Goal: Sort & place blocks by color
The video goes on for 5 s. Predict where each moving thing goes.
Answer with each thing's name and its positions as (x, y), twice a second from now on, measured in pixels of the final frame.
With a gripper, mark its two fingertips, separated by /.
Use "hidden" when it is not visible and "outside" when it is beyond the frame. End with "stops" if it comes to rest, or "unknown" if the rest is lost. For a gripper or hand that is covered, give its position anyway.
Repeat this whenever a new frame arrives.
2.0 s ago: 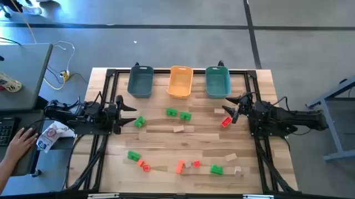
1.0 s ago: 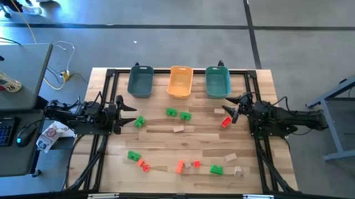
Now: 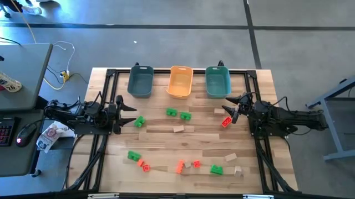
robot's right gripper: (222, 106)/(225, 99) (222, 106)/(225, 99) (222, 106)/(225, 99) (222, 106)/(225, 99) (222, 106)/(225, 99) (222, 106)/(225, 99) (222, 105)/(225, 99) (223, 101)/(226, 95) (227, 97)/(229, 90) (225, 93)/(230, 85) (220, 104)/(224, 96)

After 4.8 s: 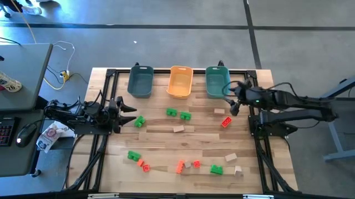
wooden block: (219, 111) (219, 111) (219, 111) hidden hidden hidden (211, 81) (212, 81) (213, 82) (212, 85) (212, 86)
robot's left gripper: (137, 111)/(137, 118) (137, 111)/(137, 118) (137, 111)/(137, 118) (137, 111)/(137, 118) (137, 111)/(137, 118) (137, 108)/(137, 115) (137, 103)/(138, 110) (137, 103)/(141, 108) (137, 111)/(141, 116) (135, 118)/(139, 122) (134, 119)/(139, 123)
robot's right gripper: (223, 99)/(227, 91) (218, 109)/(221, 101) (217, 113)/(220, 105) (218, 116)/(220, 108) (219, 117)/(221, 112) (217, 113)/(218, 110) (211, 94)/(213, 91) (215, 82)/(218, 80) (215, 89)/(217, 87) stops

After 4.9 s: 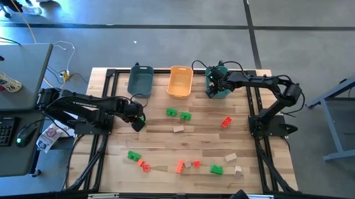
green toy brick: (139, 122) hidden hidden (143, 121) (143, 119) (143, 108) (143, 90) (140, 82) (142, 81) (143, 82) (144, 85)
robot's left gripper: (134, 119)/(139, 123) (136, 120)/(141, 124) (137, 120)/(141, 125) (137, 122)/(140, 125) (139, 120)/(142, 124) (141, 107)/(144, 111) (141, 91)/(144, 94) (138, 83)/(142, 86) (140, 83)/(143, 85) (141, 87)/(145, 90) (141, 88)/(146, 91)
robot's right gripper: (212, 89)/(217, 85) (212, 89)/(218, 85) (212, 89)/(217, 85) (213, 88)/(218, 85) (211, 87)/(216, 83) (204, 103)/(208, 97) (200, 120)/(202, 113) (196, 132)/(198, 125) (200, 144)/(200, 136) (198, 157)/(197, 149) (199, 166)/(198, 157)

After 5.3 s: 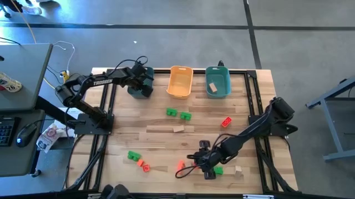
robot's left gripper: (142, 87)/(148, 91) (147, 85)/(152, 89) (145, 92)/(149, 98) (145, 104)/(147, 111) (144, 116)/(145, 124) (144, 120)/(143, 129) (141, 124)/(140, 133) (140, 127)/(139, 136) (139, 129)/(138, 139) (137, 134)/(136, 143) (133, 143)/(131, 152)
robot's right gripper: (198, 167)/(197, 159) (197, 169)/(196, 161) (197, 168)/(196, 161) (196, 166)/(196, 161) (190, 152)/(191, 148) (186, 126)/(186, 122) (185, 103)/(185, 99) (180, 83)/(181, 79) (178, 82)/(180, 79) (181, 88)/(182, 85) (180, 89)/(183, 84)

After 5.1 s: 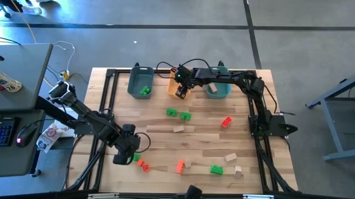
green toy brick: (134, 156) hidden hidden hidden hidden hidden hidden hidden hidden (146, 87) (146, 86)
robot's left gripper: (133, 144)/(131, 153) (134, 149)/(132, 158) (134, 150)/(132, 159) (134, 151)/(132, 160) (133, 153)/(132, 158) (136, 151)/(136, 153) (138, 147)/(138, 147) (140, 134)/(140, 134) (144, 110)/(144, 110) (146, 93)/(146, 93) (141, 88)/(141, 88)
robot's right gripper: (180, 89)/(184, 84) (176, 82)/(180, 76) (176, 77)/(180, 70) (176, 77)/(180, 70) (183, 84)/(186, 77) (186, 101)/(187, 93) (185, 111)/(186, 102) (187, 111)/(188, 102) (194, 108)/(195, 99) (193, 108)/(195, 99) (190, 118)/(192, 110)

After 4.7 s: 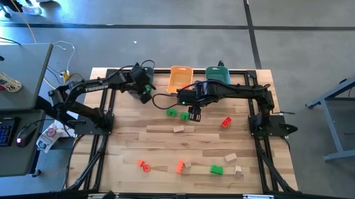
robot's left gripper: (144, 89)/(144, 89) (141, 87)/(141, 88) (140, 86)/(143, 89) (140, 89)/(143, 92) (144, 100)/(147, 104) (141, 111)/(143, 115) stops
robot's right gripper: (192, 108)/(194, 99) (191, 126)/(192, 117) (186, 145)/(185, 136) (184, 160)/(180, 152) (182, 169)/(176, 161) (182, 170)/(177, 163) (184, 171)/(178, 164) (182, 171)/(177, 164) (181, 167)/(179, 165) (181, 161)/(179, 158) (180, 136)/(180, 133)

